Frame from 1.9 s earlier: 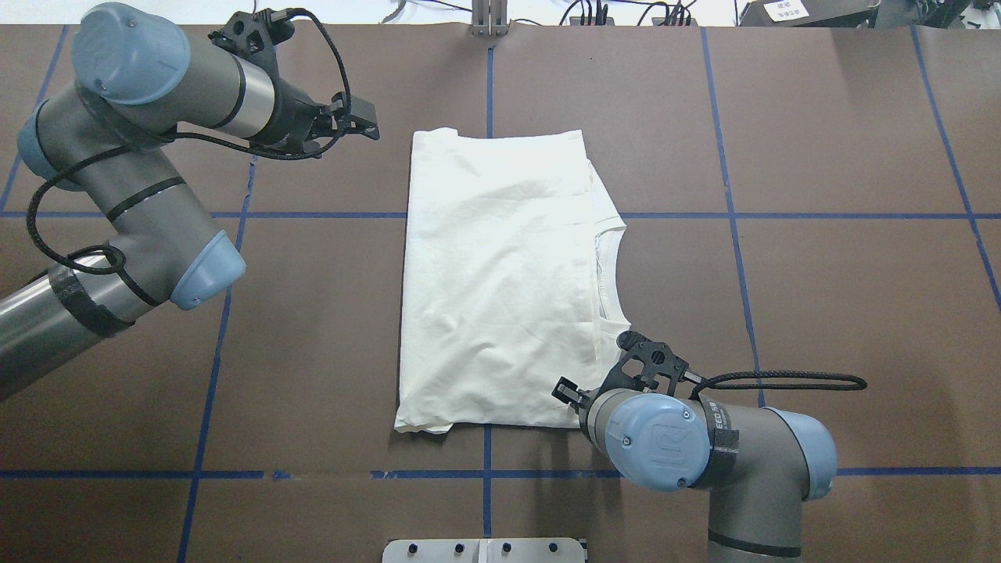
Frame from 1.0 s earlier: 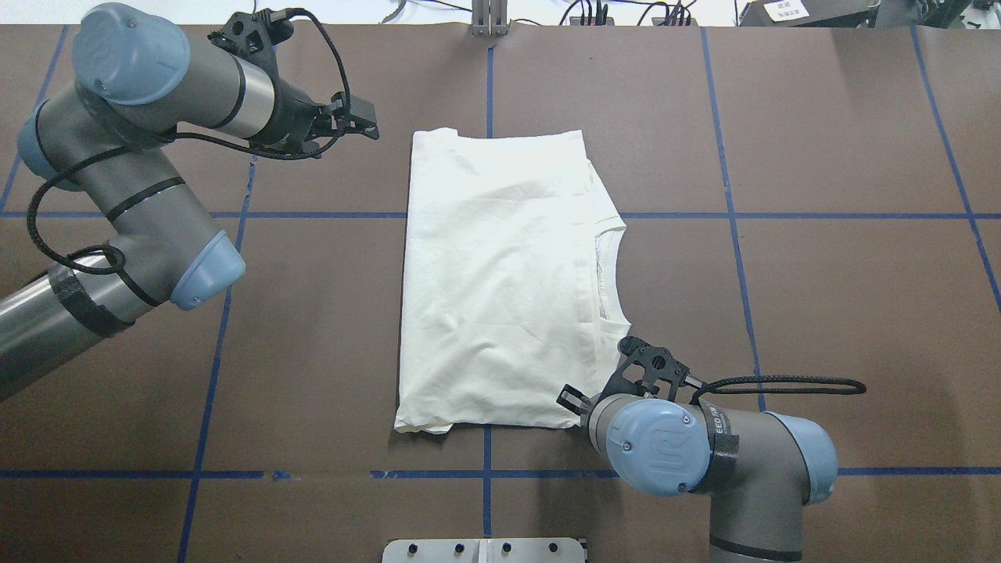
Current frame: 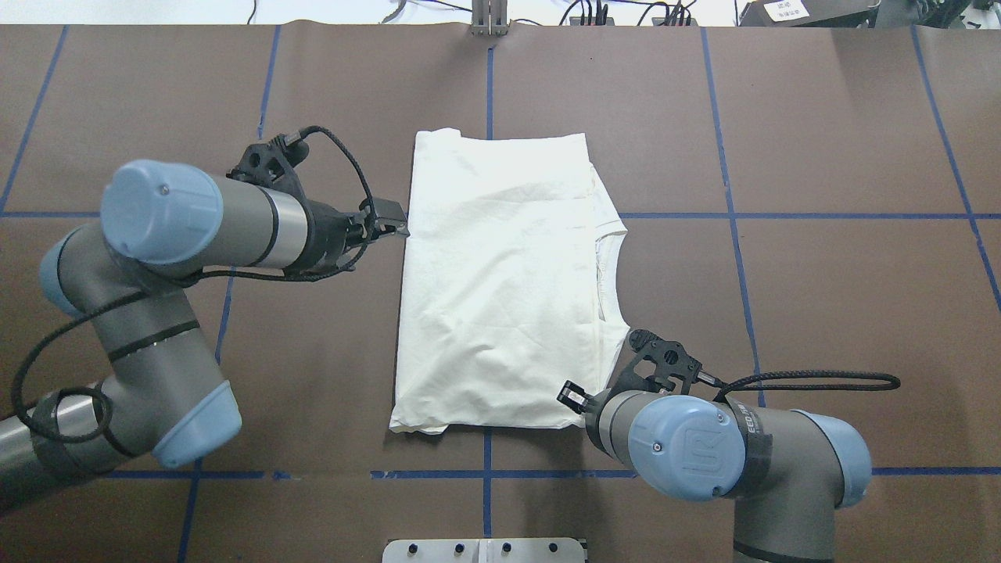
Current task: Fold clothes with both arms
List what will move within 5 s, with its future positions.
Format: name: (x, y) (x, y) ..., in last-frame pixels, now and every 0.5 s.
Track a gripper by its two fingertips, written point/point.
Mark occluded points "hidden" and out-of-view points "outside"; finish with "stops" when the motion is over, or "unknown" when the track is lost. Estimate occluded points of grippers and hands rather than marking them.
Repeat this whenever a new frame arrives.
white t-shirt: (507, 286) (508, 286) (508, 289) (507, 296) (507, 303) (507, 305) (510, 265) (511, 259) (511, 254) (511, 250) (510, 246)
robot's left gripper: (357, 265)/(407, 235) (383, 387)/(431, 359) (393, 430)/(434, 407) (413, 424)/(418, 422) (405, 428)/(407, 426) (396, 408)/(398, 407) (403, 274)/(405, 273) (409, 223)/(411, 223) (411, 213)/(413, 213) (405, 198)/(407, 197) (395, 178)/(418, 171)
robot's right gripper: (588, 410)/(591, 412) (592, 411)/(594, 412) (594, 411)/(597, 412) (600, 412)/(602, 413) (601, 412)/(603, 414) (611, 383)/(614, 385) (605, 274)/(608, 275) (595, 221)/(597, 223) (596, 207)/(598, 208) (590, 193)/(592, 195) (583, 174)/(600, 183)

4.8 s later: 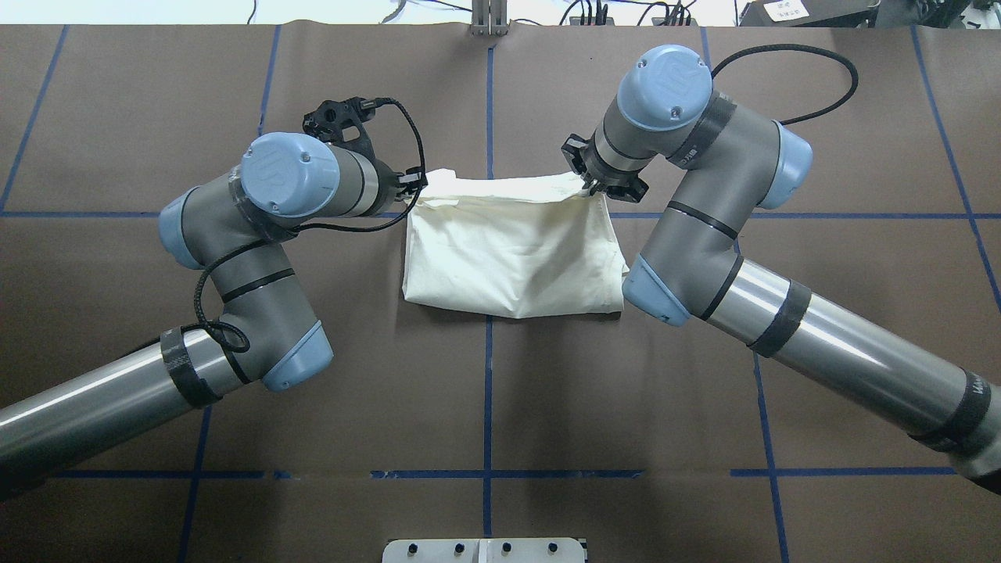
robot's left gripper: (402, 193)/(410, 190) (381, 156)/(426, 143) (355, 161)/(407, 144) (373, 196)/(401, 186) (426, 274)/(427, 273) (414, 297)/(415, 297) (401, 300)/(401, 300) (334, 305)/(335, 305) (177, 252)/(177, 252) outside outside
robot's right gripper: (587, 186)/(593, 190) (576, 157)/(615, 176) (607, 164)/(651, 186) (681, 175)/(733, 200) (711, 177)/(766, 203) (712, 176)/(767, 203) (709, 174)/(764, 201) (721, 183)/(777, 211) (811, 224)/(874, 244) (951, 244)/outside outside

